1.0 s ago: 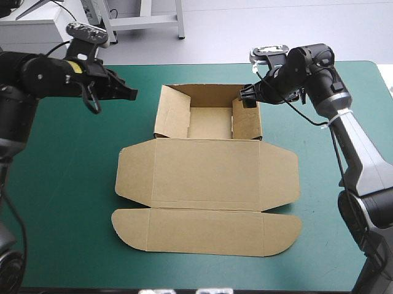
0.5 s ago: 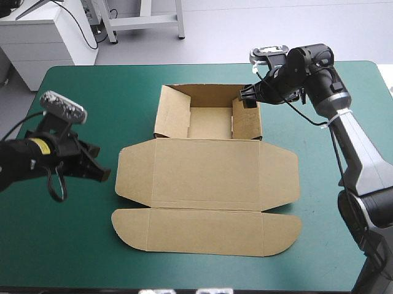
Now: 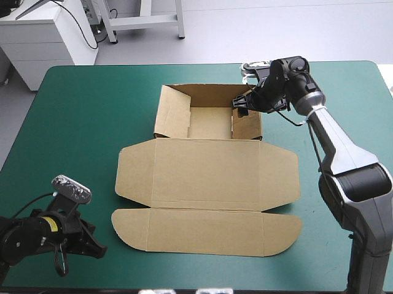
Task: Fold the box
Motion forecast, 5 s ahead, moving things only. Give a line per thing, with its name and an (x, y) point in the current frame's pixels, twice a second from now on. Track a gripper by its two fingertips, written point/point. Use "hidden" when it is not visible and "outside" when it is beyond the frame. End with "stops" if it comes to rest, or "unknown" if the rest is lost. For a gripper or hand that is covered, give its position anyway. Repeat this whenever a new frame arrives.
open cardboard box: (208, 170) (203, 170) (201, 170) (201, 169) (206, 171) (206, 171) (206, 172) (206, 173) (206, 173) (241, 174) (279, 172)
right gripper: (240, 115)/(237, 101) (244, 123)/(240, 110) (246, 128)/(241, 114) (247, 126)/(242, 113) (245, 126)/(242, 112) (243, 114)/(240, 100) (247, 116)/(244, 104) (251, 118)/(249, 109) (255, 121)/(253, 114) (279, 115)/(276, 109) (321, 114)/(319, 108)

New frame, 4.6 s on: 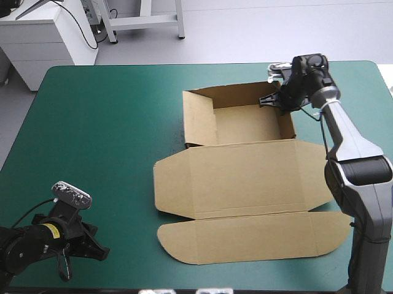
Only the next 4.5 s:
open cardboard box: (247, 175) (286, 171) (325, 168) (341, 166) stops
left gripper: (109, 252)/(97, 229) (109, 250)/(98, 227) (110, 248)/(98, 224) (110, 247)/(98, 224) (110, 247)/(98, 224) (110, 245)/(99, 221) (112, 244)/(102, 219) (111, 251)/(102, 223) (109, 264)/(100, 231) (106, 276)/(99, 239)
right gripper: (282, 114)/(280, 108) (329, 114)/(327, 108) (375, 114)/(374, 108) outside outside (357, 66)/(370, 70) (315, 153)/(322, 135) (300, 211)/(303, 182) (304, 247)/(303, 213) (307, 283)/(303, 245)

